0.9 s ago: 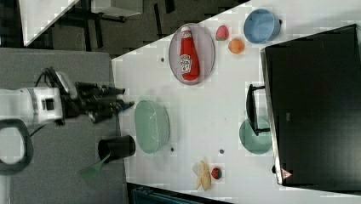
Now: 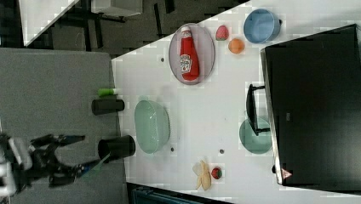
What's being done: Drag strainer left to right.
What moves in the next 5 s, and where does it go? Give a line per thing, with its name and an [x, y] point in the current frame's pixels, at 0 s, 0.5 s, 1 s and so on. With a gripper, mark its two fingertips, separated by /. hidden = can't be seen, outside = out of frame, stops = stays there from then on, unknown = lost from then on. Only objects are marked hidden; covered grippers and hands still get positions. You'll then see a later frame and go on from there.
green oval strainer: [152, 127] [152, 127] [152, 127] [152, 127] [153, 126] [155, 125] [161, 123] [170, 120] [182, 121] [197, 121] [214, 119]
black two-finger gripper: [85, 137]/[100, 161] [108, 135]/[116, 156] [130, 131]/[134, 150] [149, 124]/[152, 143] [157, 119]/[159, 138] [159, 114]/[161, 135] [166, 110]/[167, 132] [176, 107]/[177, 130] [194, 107]/[193, 132] [211, 105]/[211, 132] [228, 102]/[228, 131]

